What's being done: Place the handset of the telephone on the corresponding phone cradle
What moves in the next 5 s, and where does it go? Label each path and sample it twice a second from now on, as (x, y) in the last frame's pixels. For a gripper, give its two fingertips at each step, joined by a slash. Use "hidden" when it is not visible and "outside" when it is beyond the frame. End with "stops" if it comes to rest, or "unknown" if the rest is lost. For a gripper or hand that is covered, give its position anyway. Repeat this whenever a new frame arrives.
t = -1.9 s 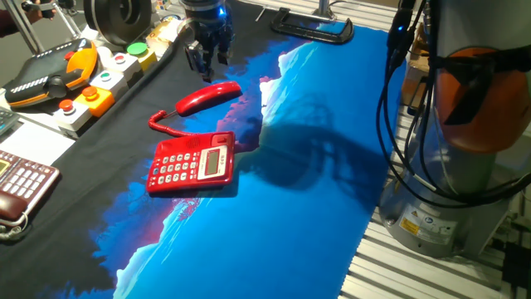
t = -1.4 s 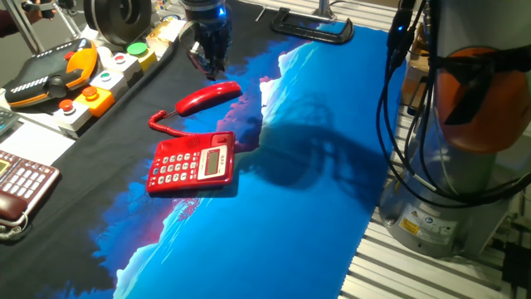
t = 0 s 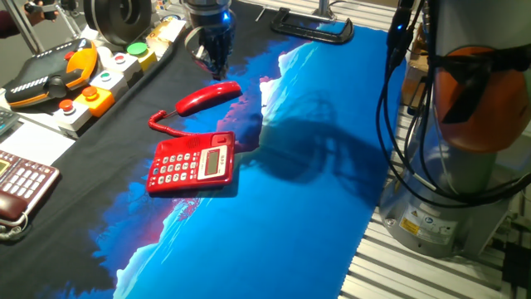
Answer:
gripper: (219, 77)/(220, 77) (219, 78)/(219, 78) (216, 85)/(216, 85) (218, 91)/(218, 91) (226, 94)/(226, 94) stops

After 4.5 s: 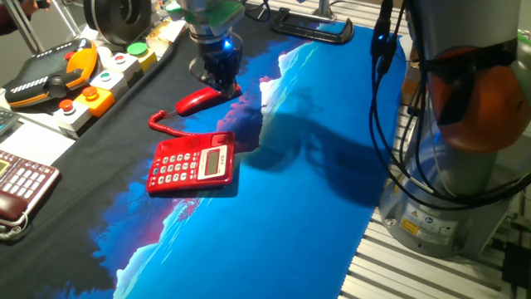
gripper: (228, 94)/(228, 94) (227, 95)/(227, 95) (225, 90)/(225, 90) (227, 88)/(227, 88) (231, 88)/(231, 88) (227, 87)/(230, 86) (227, 85)/(228, 85) (218, 86)/(232, 84) (212, 84)/(231, 84) stops

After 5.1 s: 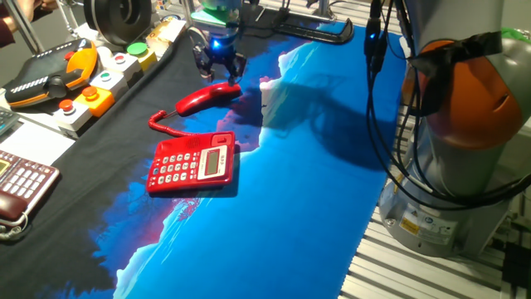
gripper: (212, 80)/(230, 84) (213, 80)/(229, 85) (213, 80)/(229, 84) (208, 78)/(223, 85) (204, 79)/(218, 87) (202, 80)/(214, 89) (203, 81)/(213, 90) (203, 82)/(212, 93) stops

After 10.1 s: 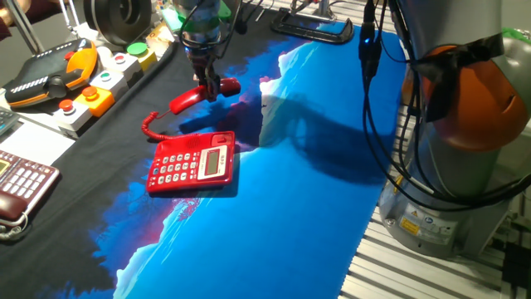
red telephone handset: (205, 94) (204, 95) (199, 102) (197, 109) (196, 116) (196, 120) (196, 124) (194, 128) (193, 133) stops
gripper: (204, 87)/(210, 99) (204, 88)/(210, 99) (200, 93)/(204, 105) (198, 103)/(201, 115) (198, 109)/(199, 122) (198, 112)/(198, 126) (199, 116)/(198, 130) (198, 119)/(196, 133) (196, 126)/(194, 140) stops

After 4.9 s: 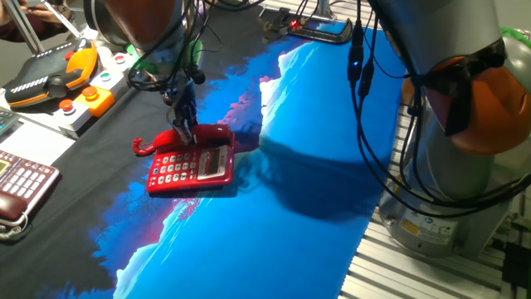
gripper: (195, 126)/(192, 140) (194, 127)/(191, 141) (194, 127)/(191, 141) (195, 127)/(191, 141) (195, 126)/(191, 142) (194, 120)/(191, 135) (197, 118)/(196, 124) (200, 114)/(200, 114) (202, 106)/(203, 106) (204, 101)/(204, 101) (204, 99)/(204, 99)

